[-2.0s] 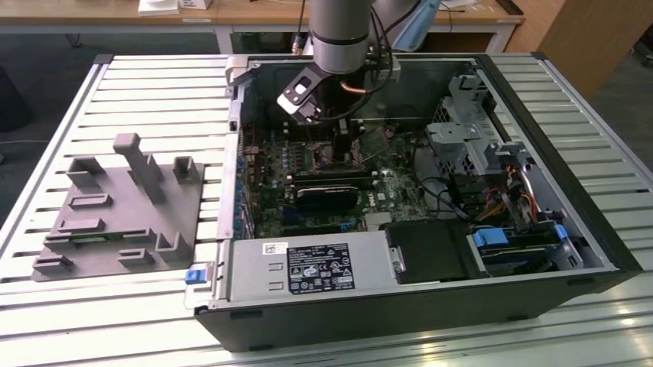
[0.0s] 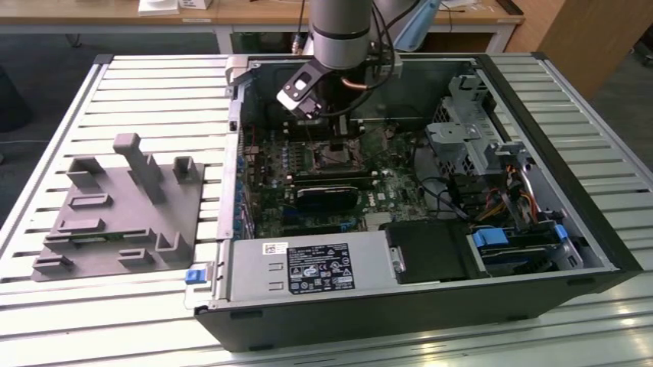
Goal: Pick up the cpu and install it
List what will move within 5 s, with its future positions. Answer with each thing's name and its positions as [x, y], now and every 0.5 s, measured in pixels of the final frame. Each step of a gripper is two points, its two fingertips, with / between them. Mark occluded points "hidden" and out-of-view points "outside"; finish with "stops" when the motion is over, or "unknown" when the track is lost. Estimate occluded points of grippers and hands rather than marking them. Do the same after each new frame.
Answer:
gripper: [340, 165]/[339, 164] [340, 164]/[340, 164] [340, 164]/[340, 163] [340, 162]/[340, 162] [340, 161]/[340, 160] [340, 160]/[340, 159] [340, 157]/[340, 157] [340, 150]/[340, 150] [339, 142]/[339, 142] stops

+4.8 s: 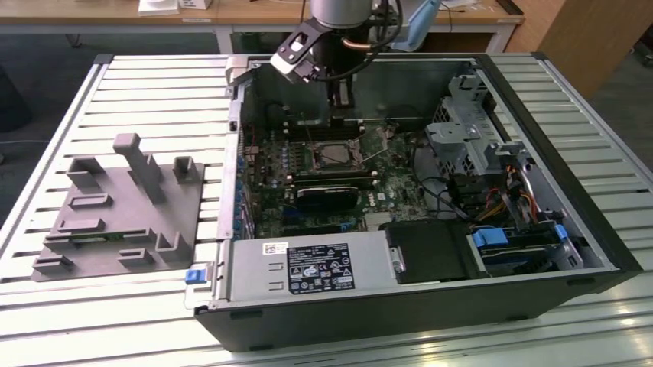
gripper: [338, 143]/[338, 143] [343, 143]/[343, 142] [349, 143]/[349, 143] [354, 144]/[354, 143] [358, 145]/[358, 145] [363, 145]/[363, 145] [368, 145]/[368, 144] [372, 144]/[372, 144] [374, 145]/[374, 145] [377, 146]/[376, 146] [380, 146]/[380, 146]

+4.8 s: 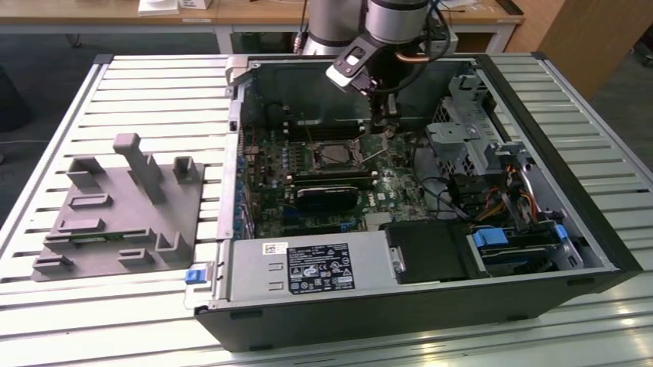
gripper: [378, 146]/[378, 146] [382, 146]/[382, 145] [384, 146]/[384, 145] [387, 146]/[387, 145] [389, 146]/[389, 146] [390, 146]/[390, 145] [392, 145]/[392, 145] [394, 145]/[394, 145] [397, 145]/[397, 145] stops

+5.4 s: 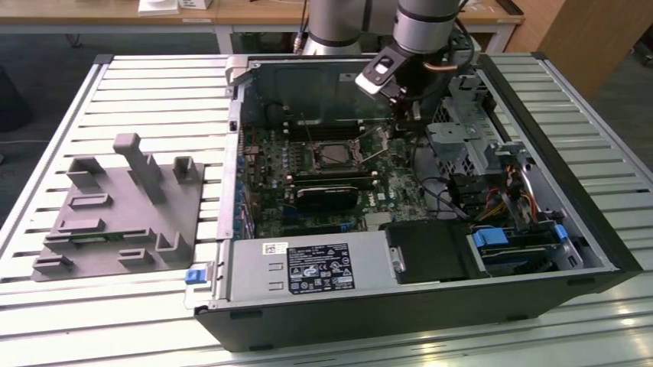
gripper: [400, 148]/[400, 148] [400, 149]/[400, 148] [399, 149]/[399, 149] [397, 149]/[397, 149] [394, 149]/[393, 149] [390, 150]/[390, 149] [387, 150]/[387, 150] [384, 150]/[384, 150] [382, 151]/[382, 150] [379, 151]/[379, 151] [375, 151]/[375, 151]

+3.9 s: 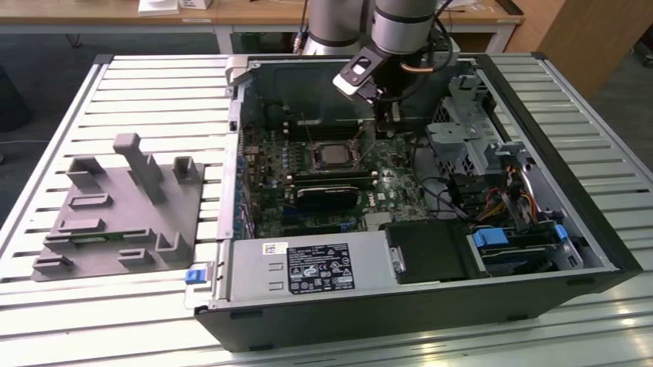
metal CPU socket retention plate: [366, 139] [365, 138] [363, 138] [361, 137] [360, 137] [359, 137] [357, 136] [350, 141] [335, 153] stops
gripper: [382, 151]/[382, 150] [380, 151]/[379, 151] [376, 151]/[376, 151] [373, 152]/[373, 151] [372, 152]/[372, 152] [371, 152]/[370, 152] [369, 152]/[369, 152] [367, 153]/[367, 152] stops

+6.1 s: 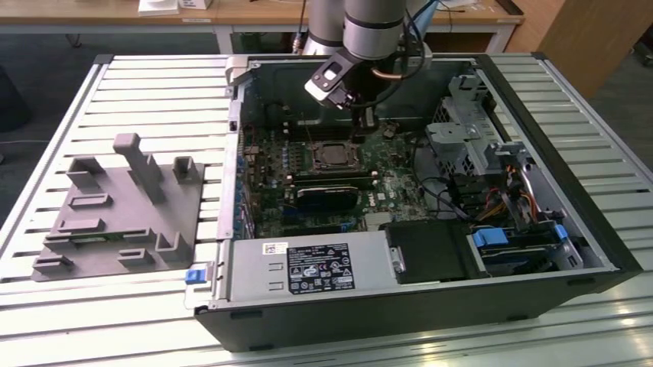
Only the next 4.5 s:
gripper: [360, 156]/[360, 156] [355, 157]/[355, 157] [352, 158]/[352, 158] [349, 160]/[349, 160] [345, 162]/[345, 161] [341, 163]/[341, 163] [338, 164]/[338, 164] [335, 165]/[335, 165] stops

